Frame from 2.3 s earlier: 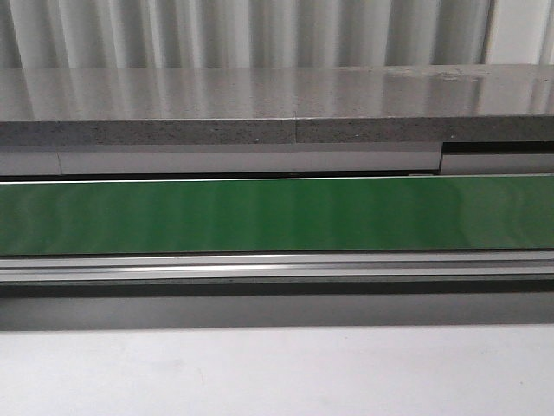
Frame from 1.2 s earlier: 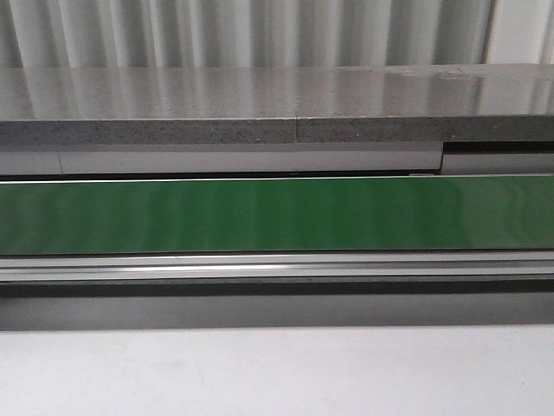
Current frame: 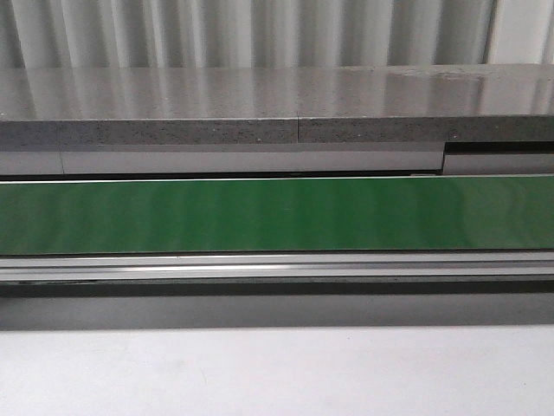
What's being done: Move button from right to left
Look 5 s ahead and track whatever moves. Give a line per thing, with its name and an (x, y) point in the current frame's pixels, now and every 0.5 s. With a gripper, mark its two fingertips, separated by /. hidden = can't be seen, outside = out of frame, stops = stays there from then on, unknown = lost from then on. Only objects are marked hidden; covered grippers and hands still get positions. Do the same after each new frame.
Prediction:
push button with yellow cap and blue base: hidden hidden hidden hidden hidden hidden (551, 151) (530, 170) (507, 191) (478, 200) (445, 200)

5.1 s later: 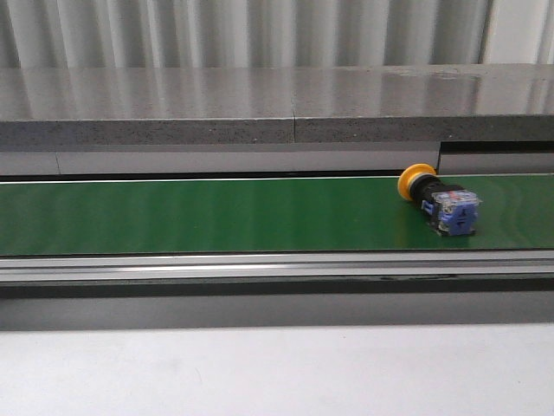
push button with yellow cap and blue base: (439, 200) (406, 201) (375, 201) (343, 202) (312, 203) (280, 203) (246, 204) (211, 204) (180, 205) (187, 205) hidden
robot's left gripper: outside outside outside outside outside outside (33, 104)/(101, 92) (180, 176)/(248, 162) (176, 236)/(243, 226) (187, 235)/(221, 230) (65, 140)/(102, 138)

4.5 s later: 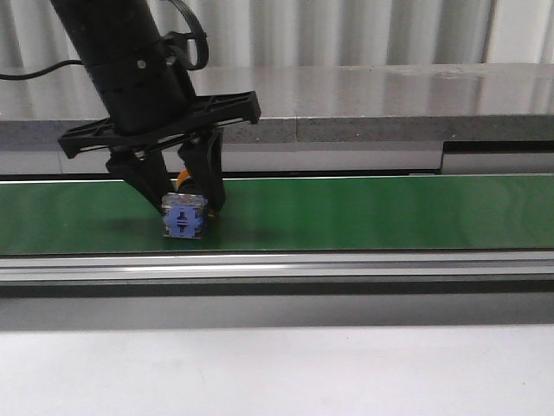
robot's left gripper: (186, 232)/(221, 228) (41, 135)/(79, 133) outside outside outside outside outside (4, 80)/(4, 80) (6, 26)/(6, 26) outside outside

